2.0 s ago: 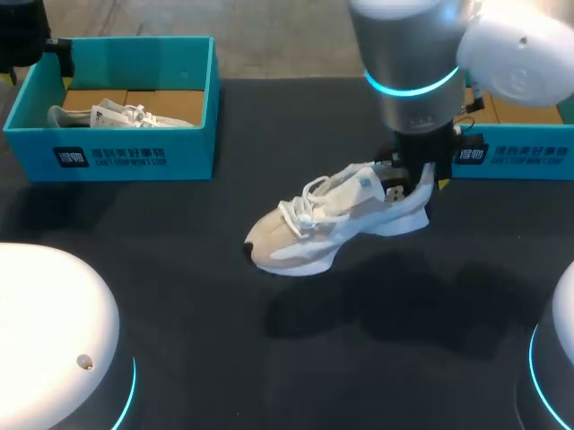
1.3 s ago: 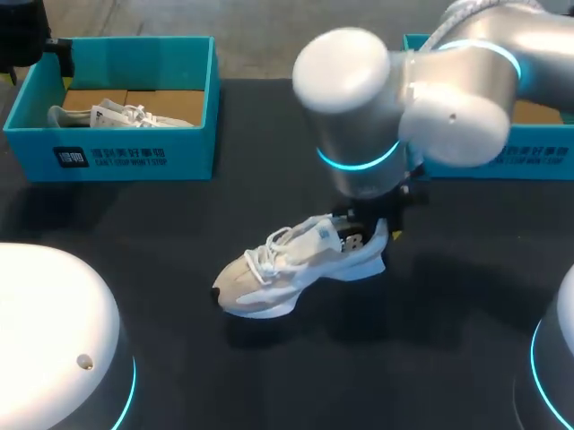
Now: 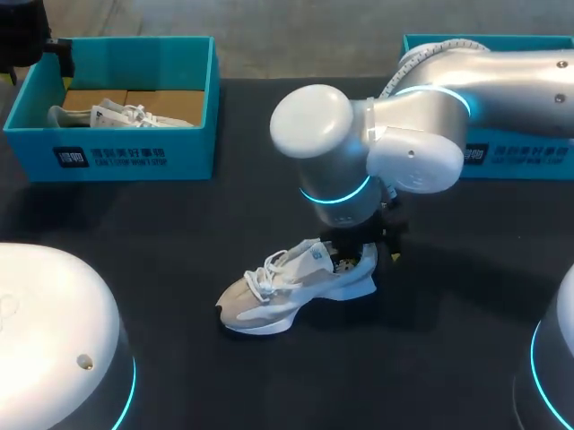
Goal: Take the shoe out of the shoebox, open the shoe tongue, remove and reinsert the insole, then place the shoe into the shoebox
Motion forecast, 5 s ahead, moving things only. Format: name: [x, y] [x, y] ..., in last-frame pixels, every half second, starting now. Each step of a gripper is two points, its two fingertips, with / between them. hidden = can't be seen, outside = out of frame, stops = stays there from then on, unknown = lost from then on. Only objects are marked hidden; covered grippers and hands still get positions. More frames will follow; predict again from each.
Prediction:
robot's right gripper: [362, 259]/[389, 256] [343, 250]/[393, 241] [353, 239]/[401, 218] [360, 239]/[407, 218] [358, 236]/[401, 209] [389, 237]/[415, 197] [434, 234]/[438, 189] [449, 234]/[454, 189] [452, 237]/[457, 191] [447, 243]/[451, 198] [458, 256]/[457, 212]

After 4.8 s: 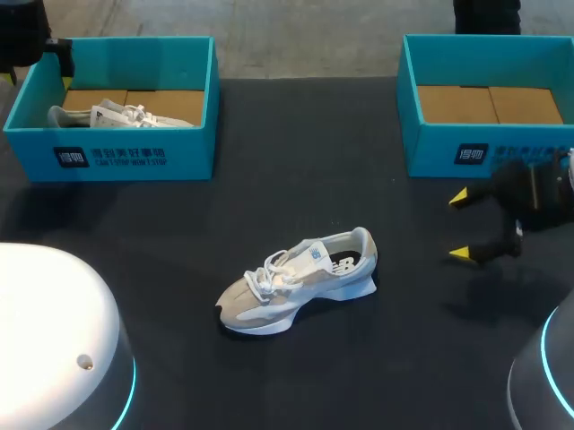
robot's right gripper: [454, 253]/[453, 209] [463, 265]/[462, 221] [458, 280]/[458, 236] [453, 281]/[453, 238] [452, 281]/[452, 238] [427, 276]/[422, 233] [402, 270]/[395, 229] [379, 272]/[369, 233] [361, 279]/[350, 241] [353, 287]/[342, 249] [351, 286]/[342, 252]

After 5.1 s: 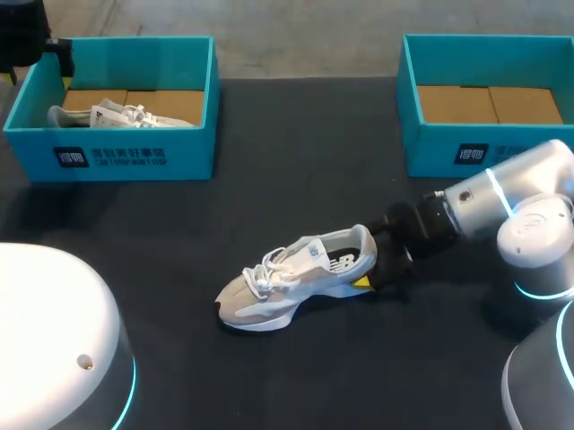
white and beige sneaker: [296, 279] [307, 280] [315, 284] stops
robot's left gripper: [62, 84]/[15, 81] [62, 84]/[15, 81] [62, 84]/[15, 81] [62, 84]/[15, 81] [62, 84]/[15, 81] [63, 84]/[15, 81] [79, 77]/[31, 86] [95, 78]/[56, 101] [115, 111]/[98, 145] [126, 127]/[121, 162] [126, 127]/[121, 162]
robot's right gripper: [351, 284]/[342, 250] [363, 288]/[358, 252] [370, 296]/[369, 260] stops

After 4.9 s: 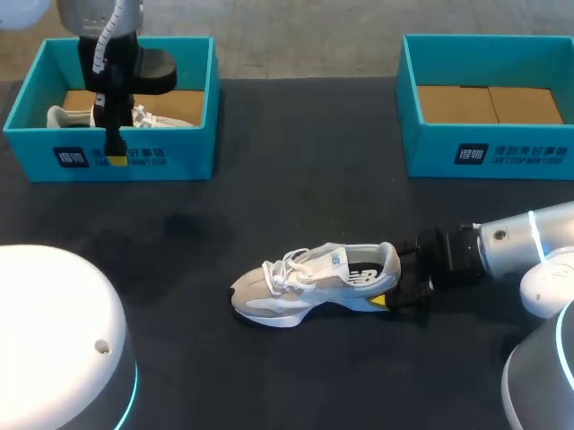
robot's left gripper: [126, 127]/[121, 162] [137, 127]/[151, 162] [168, 143]/[206, 169] [206, 170]/[252, 191] [238, 201]/[286, 222] [266, 218]/[317, 235] [293, 230]/[342, 249] [309, 235]/[355, 256] [314, 238]/[359, 259] [303, 248]/[349, 264] [294, 253]/[342, 264]

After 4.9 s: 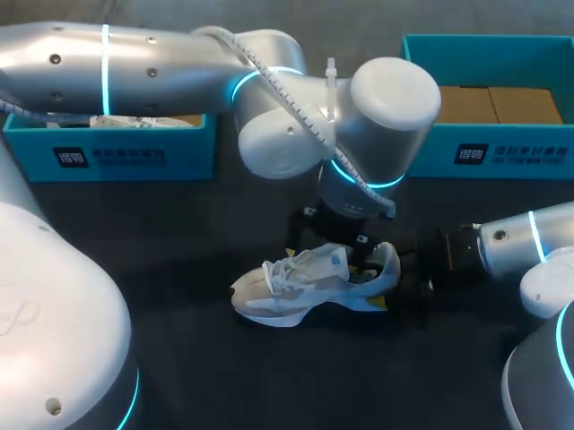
robot's left gripper: [296, 253]/[343, 265] [284, 256]/[333, 264] [286, 257]/[317, 259] [303, 257]/[306, 257] [283, 253]/[285, 253] [256, 275]/[259, 274] [235, 291]/[264, 288] [228, 290]/[277, 285] [240, 262]/[292, 262] [265, 214]/[312, 231] [282, 187]/[312, 220]

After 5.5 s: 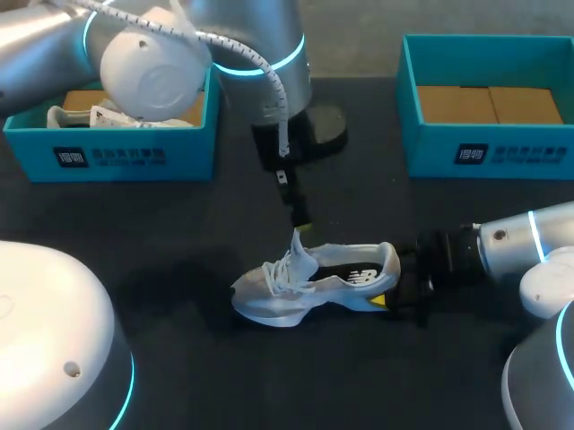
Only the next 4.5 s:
robot's left gripper: [291, 185]/[304, 226] [291, 185]/[304, 226] [317, 211]/[321, 238] [345, 245]/[345, 246] [353, 248]/[353, 248] [351, 250]/[351, 250] [343, 268]/[343, 268] [355, 278]/[355, 278] [351, 279]/[353, 289] [345, 281]/[347, 292]

